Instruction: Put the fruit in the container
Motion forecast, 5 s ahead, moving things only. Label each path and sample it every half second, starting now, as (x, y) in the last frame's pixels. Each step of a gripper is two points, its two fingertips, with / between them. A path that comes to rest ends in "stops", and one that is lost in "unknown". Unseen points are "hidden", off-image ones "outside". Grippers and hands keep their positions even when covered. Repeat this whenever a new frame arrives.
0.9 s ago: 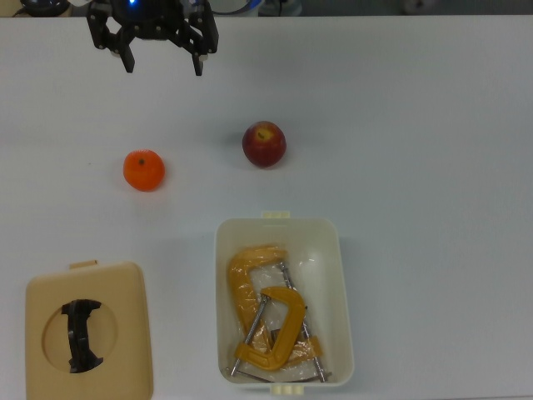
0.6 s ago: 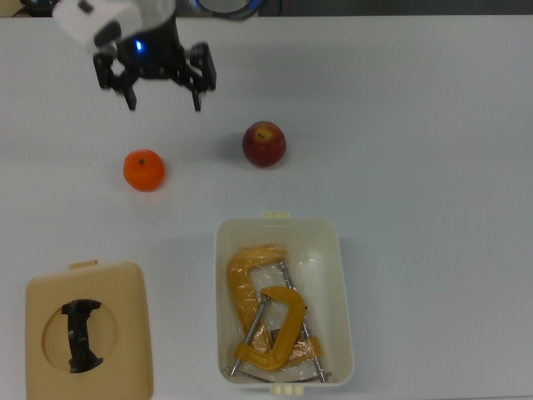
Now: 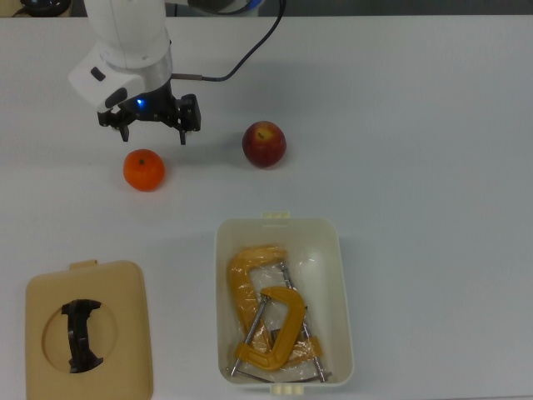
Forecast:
orange: (144, 170) (144, 170) (137, 169) (132, 170) (126, 172) (185, 185) (230, 231) (254, 270) (245, 277) stops
gripper: (130, 139)/(183, 141) (126, 165)/(176, 172) (111, 172)/(159, 180) (115, 175)/(153, 182) (99, 171)/(140, 187) (166, 181)/(205, 201) (210, 227)/(248, 252) (224, 229)/(273, 259) (224, 155)/(280, 165) (232, 132)/(284, 134) (243, 145)/(289, 143)

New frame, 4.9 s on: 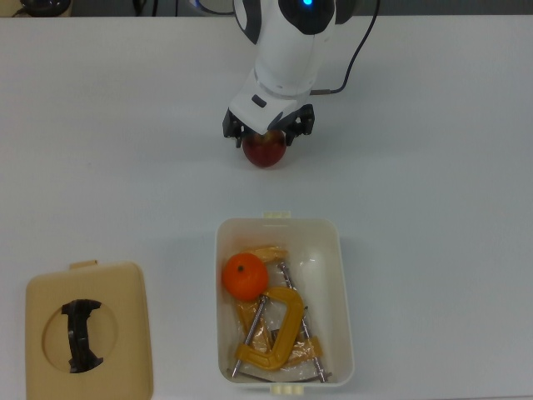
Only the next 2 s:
red apple: (264, 144) (263, 146) (263, 149) (265, 175) (263, 225)
gripper: (242, 145)/(289, 143) (244, 147)/(284, 144) (241, 150)/(285, 149) (237, 166)/(291, 165) (241, 224)/(296, 232)

